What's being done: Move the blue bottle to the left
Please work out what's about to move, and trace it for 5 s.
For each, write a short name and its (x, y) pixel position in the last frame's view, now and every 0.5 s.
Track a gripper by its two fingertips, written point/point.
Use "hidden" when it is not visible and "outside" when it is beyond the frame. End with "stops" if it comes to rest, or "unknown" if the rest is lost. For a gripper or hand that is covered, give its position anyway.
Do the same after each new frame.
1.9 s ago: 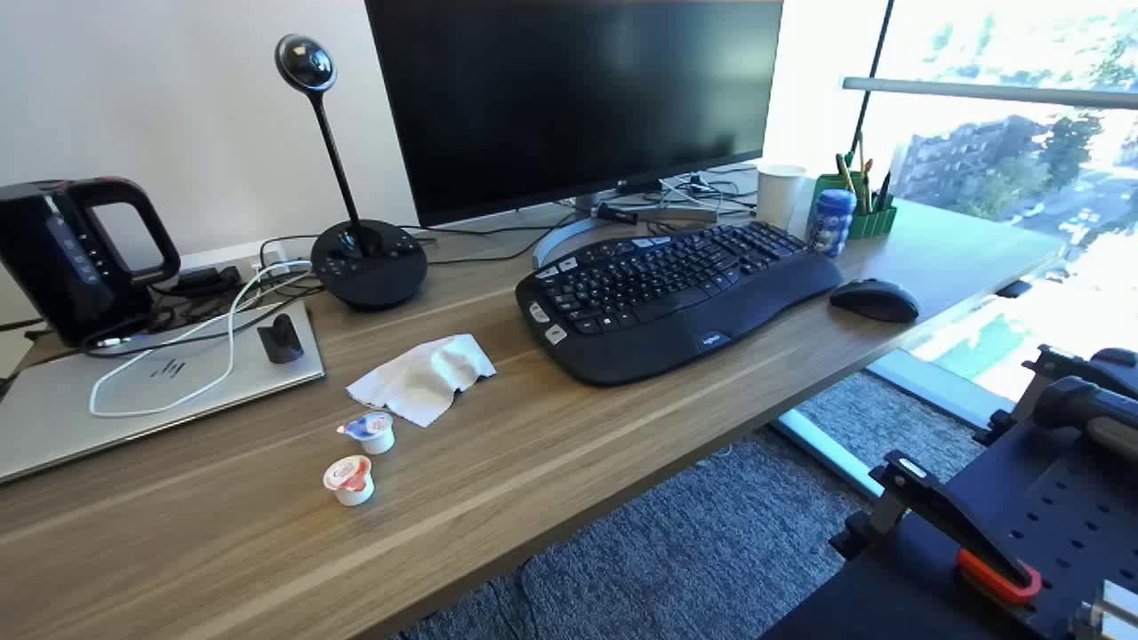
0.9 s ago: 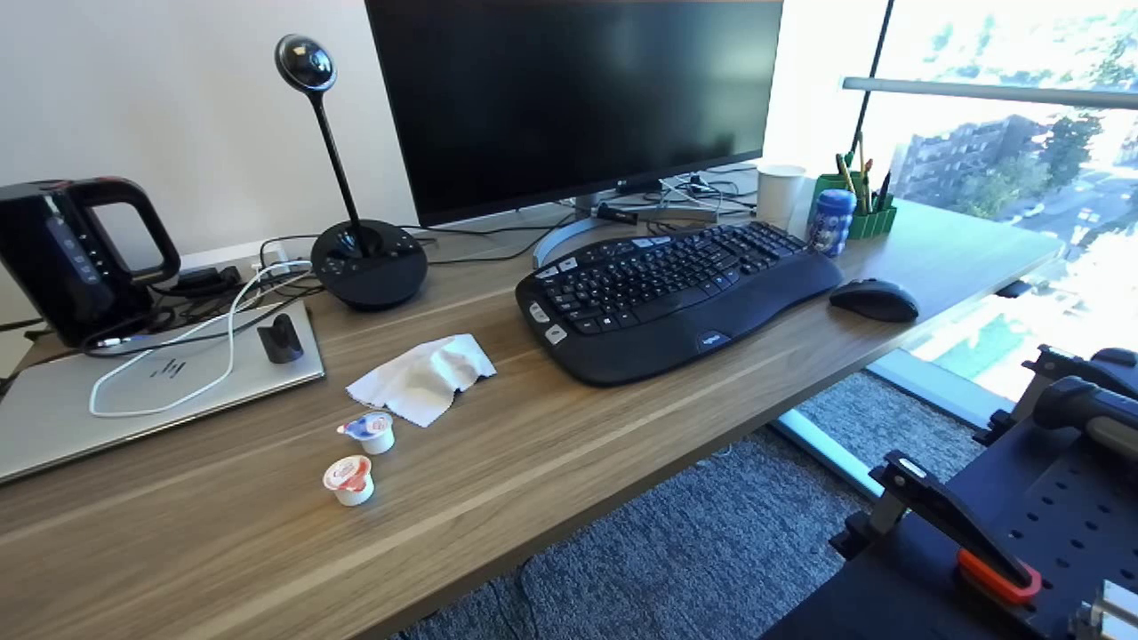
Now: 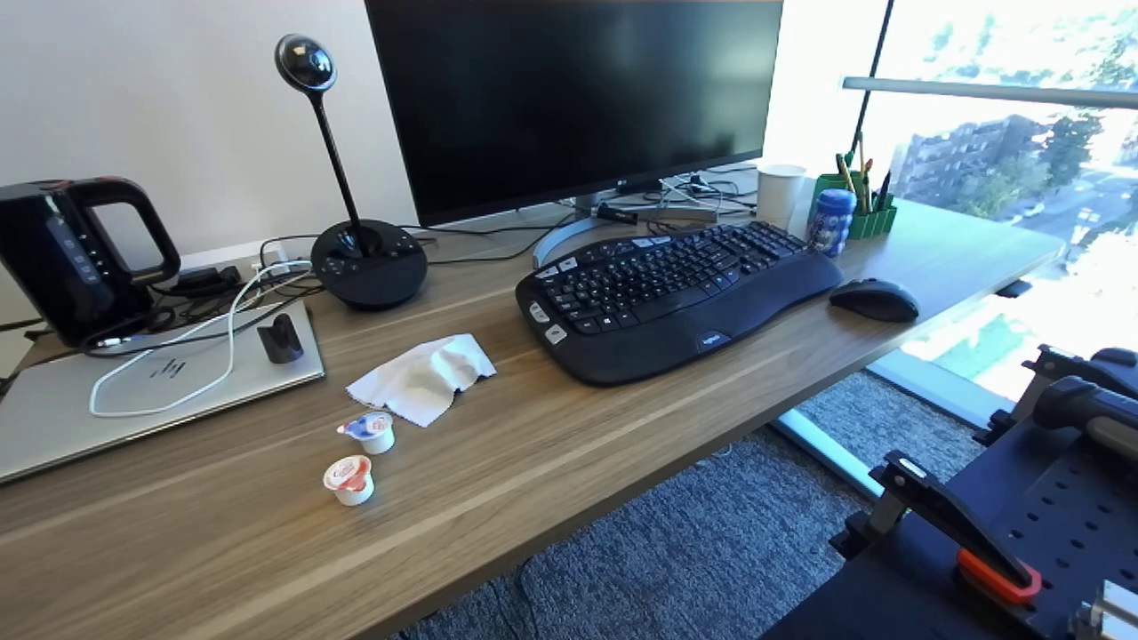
gripper: outside outside outside/(887, 4) outside/(886, 6) outside/(887, 7) outside outside (979, 23)/(895, 32) (966, 35)/(894, 37) (986, 7)/(918, 11) outside

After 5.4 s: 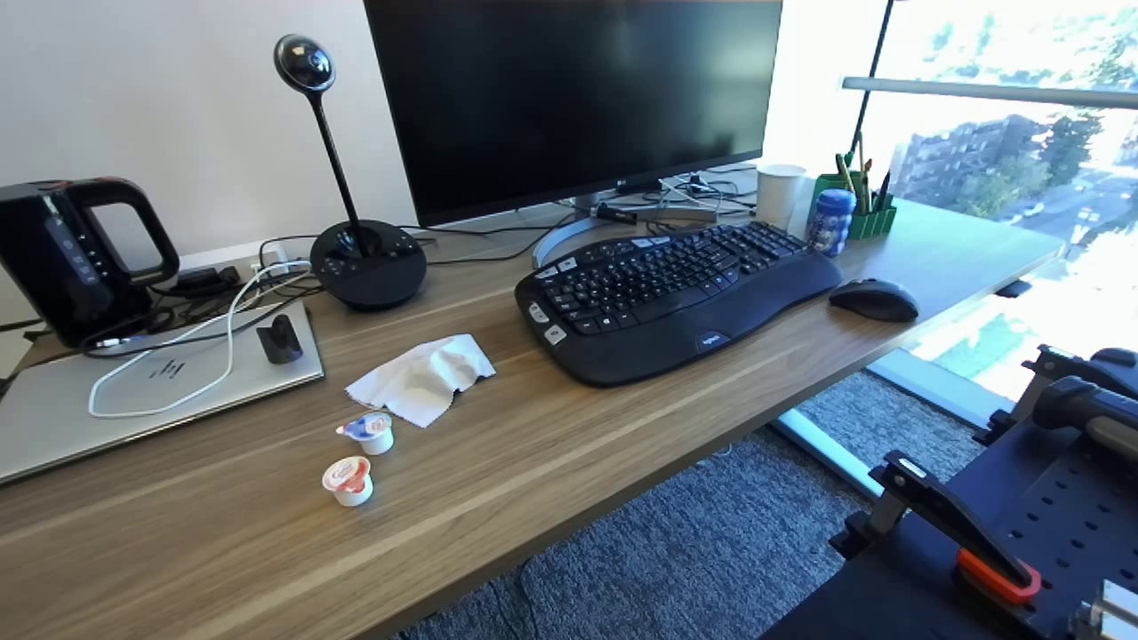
gripper: outside/(908, 2) (966, 38)/(902, 47) (995, 33)/(928, 42) (999, 44)/(932, 51) (983, 59)/(919, 64) (987, 62)/(922, 67) (986, 64)/(922, 69) (966, 82)/(903, 90) (970, 115)/(908, 127) (972, 134)/(913, 146) (974, 140)/(918, 152)

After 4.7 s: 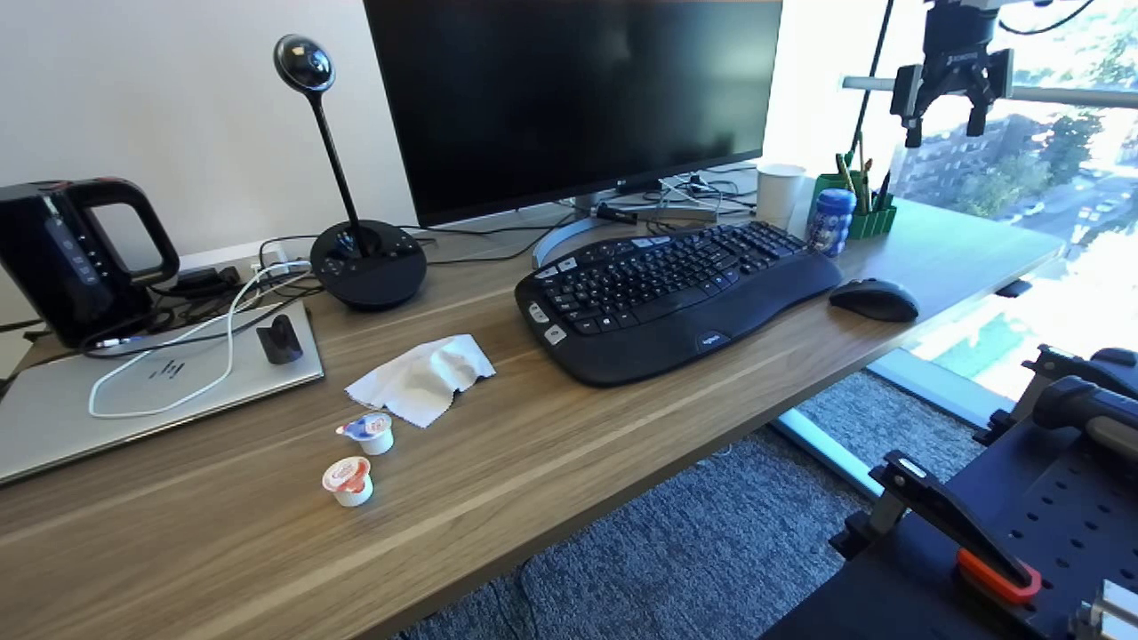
gripper: (973, 136)/(916, 148) (974, 140)/(918, 152) (972, 151)/(915, 163) (970, 165)/(914, 177) (962, 172)/(911, 184) (953, 178)/(911, 188) (952, 178)/(912, 188) (944, 179)/(904, 189) (926, 183)/(886, 193) (912, 185)/(871, 195) (898, 187)/(857, 197)

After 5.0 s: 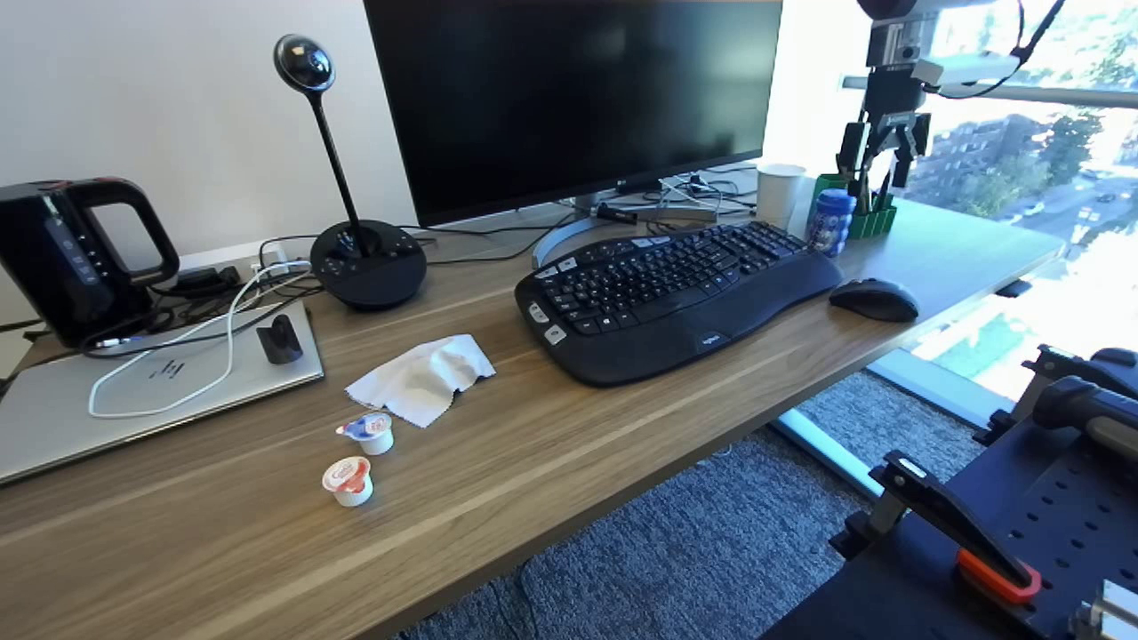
blue bottle: (830, 222) (830, 222) (830, 222) (831, 222) (832, 222) (832, 222) (831, 221) (830, 220) (834, 218) (855, 210) (882, 203)
gripper: (898, 187)/(857, 197) (881, 190)/(841, 200) (871, 192)/(833, 203) (863, 200)/(836, 208) (858, 200)/(836, 207) (866, 194)/(831, 204) (860, 191)/(821, 203) (851, 198)/(819, 208) (850, 200)/(825, 207) (875, 189)/(848, 197) (914, 176)/(884, 182)

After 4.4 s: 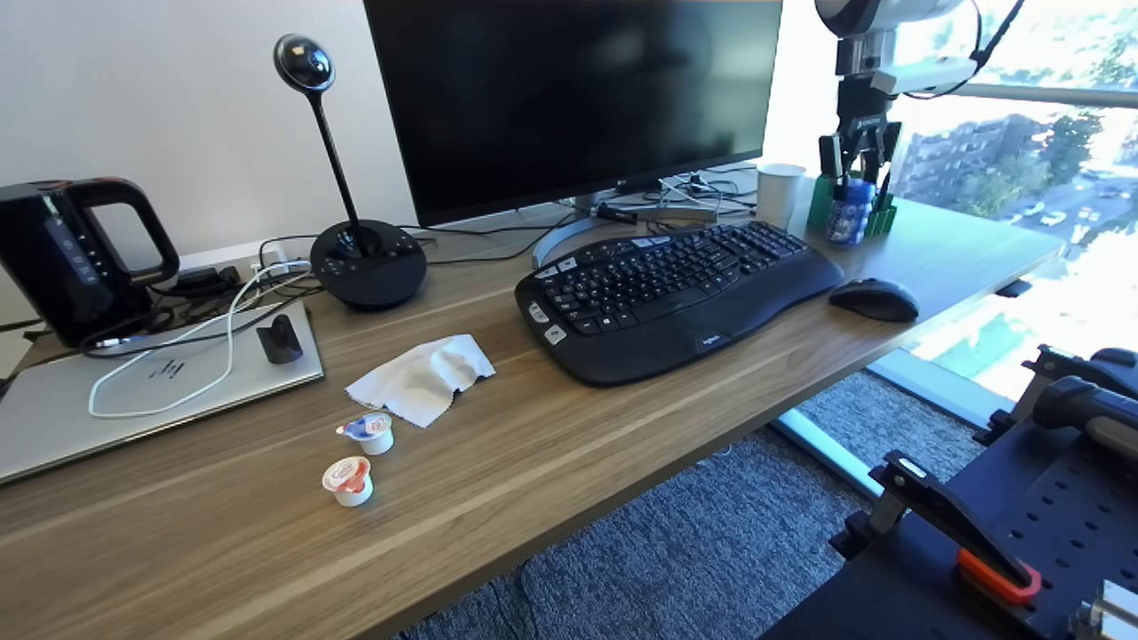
blue bottle: (850, 212) (877, 204) (903, 197) (923, 195) (931, 203) (919, 211) (908, 221) (914, 221) (906, 231) (881, 249) (847, 259)
gripper: (868, 192)/(842, 200) (907, 178)/(878, 185) (935, 171)/(904, 177) (951, 170)/(920, 176) (957, 177)/(928, 184) (942, 184)/(915, 192) (927, 193)/(903, 204) (938, 186)/(914, 197) (930, 200)/(909, 212) (901, 217)/(881, 232) (868, 224)/(843, 242)

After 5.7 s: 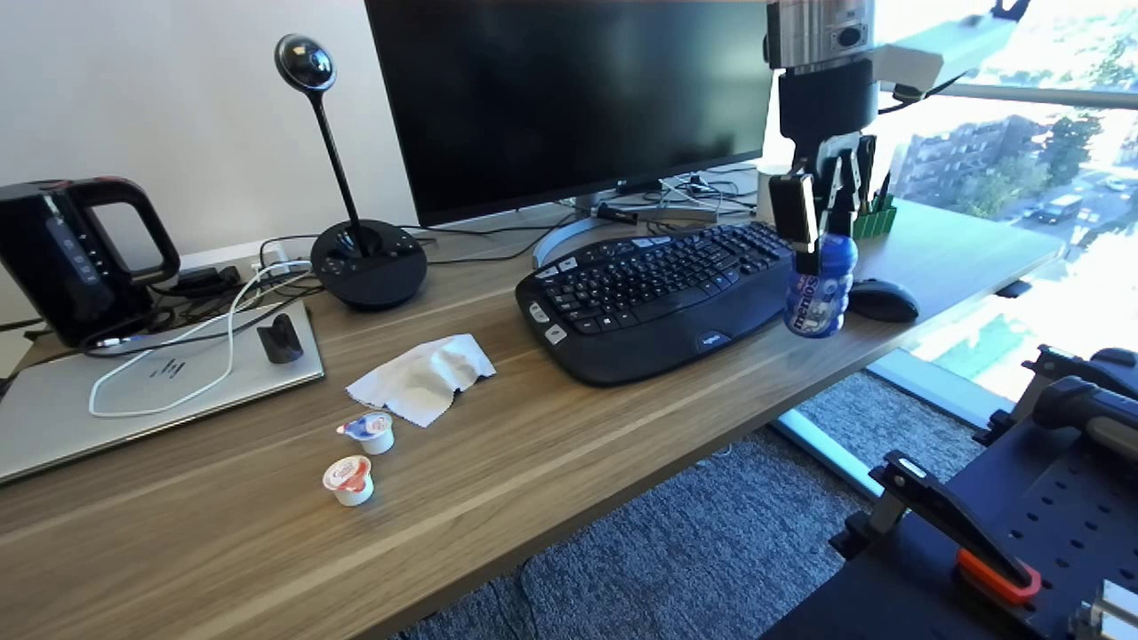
blue bottle: (820, 284) (821, 299) (799, 300) (775, 296) (751, 288) (737, 293) (744, 307) (750, 302) (771, 301) (757, 306) (754, 312)
gripper: (837, 248)/(809, 270) (837, 261)/(811, 285) (818, 260)/(787, 285) (788, 256)/(754, 282) (770, 247)/(734, 271) (756, 248)/(717, 274) (761, 262)/(722, 293) (763, 255)/(731, 283) (788, 258)/(765, 282) (769, 267)/(745, 288) (766, 275)/(742, 295)

